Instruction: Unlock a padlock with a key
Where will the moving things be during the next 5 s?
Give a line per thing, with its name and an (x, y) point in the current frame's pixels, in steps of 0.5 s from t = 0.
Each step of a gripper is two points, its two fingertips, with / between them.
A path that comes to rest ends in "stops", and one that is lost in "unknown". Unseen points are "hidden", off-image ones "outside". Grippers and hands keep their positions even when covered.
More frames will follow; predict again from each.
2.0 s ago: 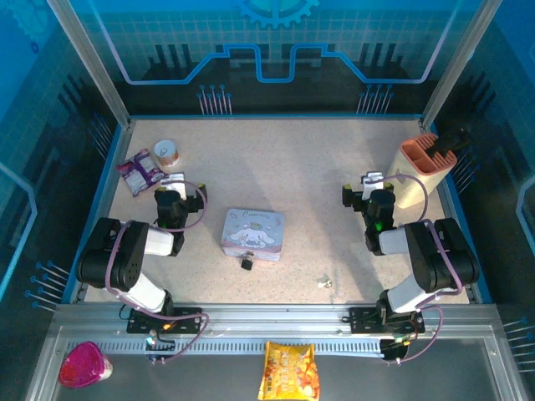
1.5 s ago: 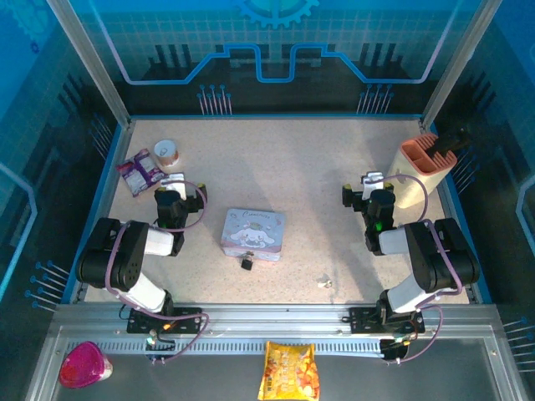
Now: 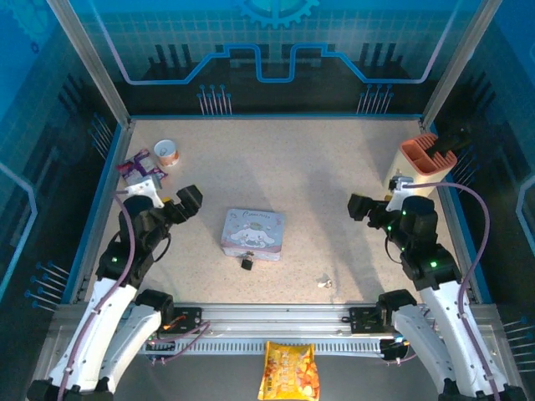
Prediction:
robot's left gripper: (166, 197)/(192, 187) (220, 226)/(246, 228) (228, 231)/(255, 234) (230, 229)/(257, 231) (231, 229)/(258, 231) (231, 229)/(258, 231) (231, 229)/(258, 231) (231, 228)/(258, 230) (235, 230)/(262, 233) stops
robot's right gripper: (358, 193)/(387, 198) (319, 241)/(347, 235) (325, 272)/(346, 271) (328, 280)/(339, 280) (327, 280)/(334, 280) (324, 279)/(331, 280) (321, 279)/(326, 279) (325, 278)/(325, 278) (326, 273)/(326, 273) (325, 276)/(332, 276) (323, 276)/(331, 277)

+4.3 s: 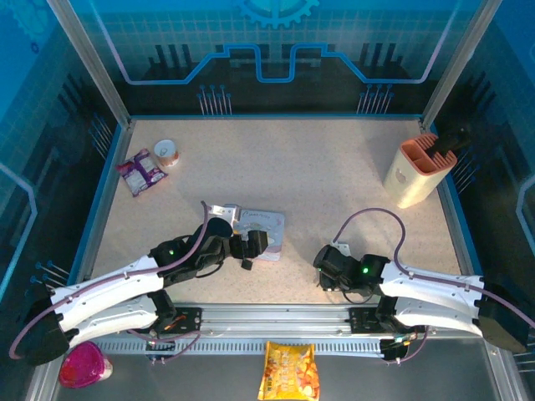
small silver key on ring: (322, 282) hidden hidden hidden hidden hidden (312, 252) (304, 235) stops
robot's left gripper: (237, 230)/(263, 232) (237, 230)/(263, 232) (237, 230)/(263, 232) (237, 230)/(263, 232) (241, 229)/(267, 232) (254, 235)/(280, 242) (278, 236)/(299, 242) (293, 232)/(307, 235) (298, 233)/(308, 234) (292, 234)/(302, 235) (296, 235)/(303, 235)
robot's right gripper: (325, 275)/(331, 276) (324, 276)/(332, 277) (323, 277)/(330, 277) (323, 276)/(325, 276) (322, 272)/(323, 272) (324, 265)/(325, 265) (318, 242)/(318, 242) (310, 233)/(311, 233) (313, 232)/(313, 232) stops

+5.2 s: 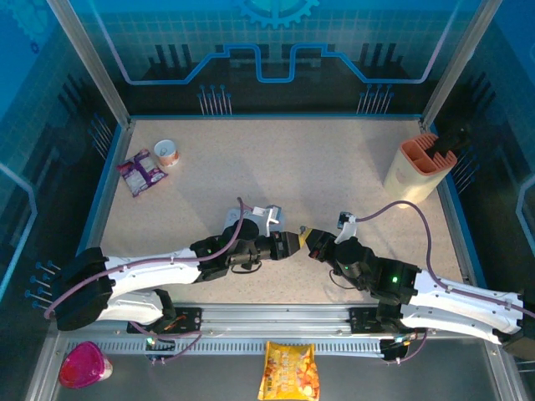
small silver key on ring: (302, 231) (299, 230) (297, 233) (296, 242) (296, 250) (296, 257) (297, 259) (298, 260) (298, 260) (302, 254) (306, 247)
robot's left gripper: (297, 236)/(303, 236) (300, 236)/(301, 236) (289, 221)/(289, 221) (285, 238)/(285, 238) (289, 250)/(289, 250) (289, 254)/(289, 255) (291, 258)/(291, 258) (291, 259)/(291, 259) (291, 258)/(291, 259) (281, 237)/(287, 254) (236, 236)/(252, 243)
robot's right gripper: (311, 229)/(311, 229) (310, 230)/(310, 230) (312, 230)/(325, 230) (309, 247)/(321, 235) (300, 260)/(306, 249) (299, 260)/(302, 253) (300, 258)/(302, 253) (299, 260)/(301, 254) (300, 257)/(300, 257) (304, 252)/(305, 252) (312, 245)/(313, 244)

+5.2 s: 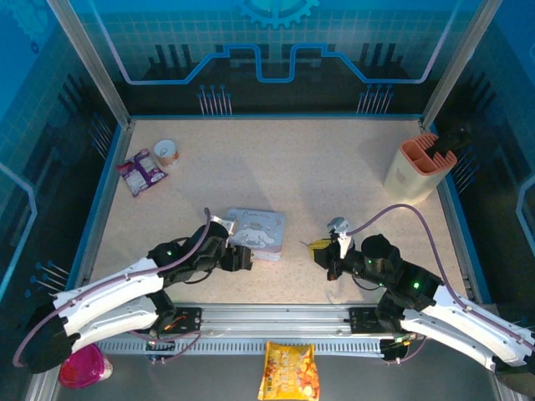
light blue cartoon tin box: (252, 234) (253, 234) (260, 226) (273, 211) (273, 211) (273, 211) (273, 211) (273, 211) (277, 214) (283, 216) (286, 216)
small black padlock: (247, 262) hidden hidden hidden hidden hidden hidden hidden hidden (287, 242) (289, 241)
small silver key on ring: (307, 245) (305, 246) (305, 246) (310, 244) (309, 246) (308, 248) (308, 250) (308, 249) (305, 258) (303, 259) (299, 252)
robot's left gripper: (232, 247)/(248, 250) (234, 252)/(251, 254) (251, 245)/(266, 246) (271, 231)/(286, 232) (268, 238)/(282, 237) (273, 235)/(284, 234) (278, 234)/(282, 233) (279, 233)/(282, 233) (281, 235)/(284, 235) (288, 235)/(290, 235) (290, 235)/(292, 234)
robot's right gripper: (311, 244)/(312, 244) (310, 246)/(310, 246) (310, 245)/(310, 245) (315, 244)/(316, 244) (314, 246)/(315, 245) (312, 248)/(312, 248) (312, 249)/(312, 249) (313, 249)/(313, 249) (310, 258)/(310, 258) (306, 259)/(306, 259) (303, 252)/(303, 252)

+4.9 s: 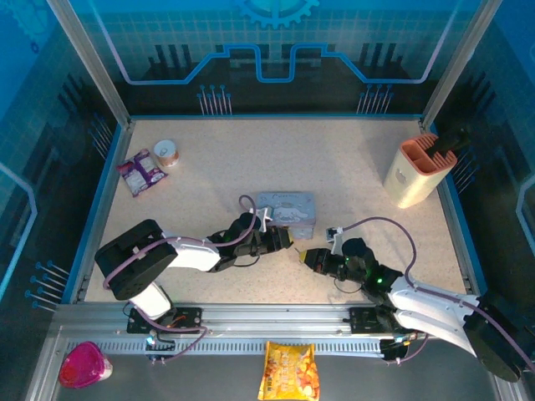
robot's right gripper: (303, 253)/(303, 253) (303, 251)/(303, 251) (303, 252)/(303, 252) (300, 251)/(301, 251) (301, 248)/(301, 248) (301, 247)/(301, 247) (300, 245)/(300, 245) stops

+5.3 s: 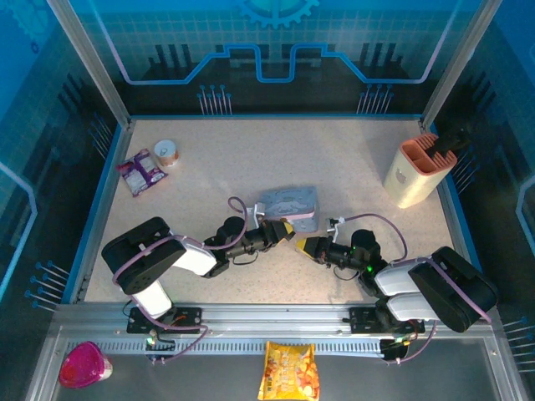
small silver key on ring: (296, 242) (297, 243) (298, 245) (299, 244) (299, 243) (301, 240) (304, 238) (305, 236) (305, 237) (306, 239) (307, 241)
robot's right gripper: (299, 241)/(299, 241) (300, 242)/(300, 242) (301, 243)/(301, 244) (304, 243)/(304, 243) (303, 241)/(303, 241) (303, 238)/(303, 238) (307, 236)/(307, 236) (307, 233)/(308, 233) (308, 231)/(308, 231) (309, 234)/(309, 235) (308, 237)/(309, 238)

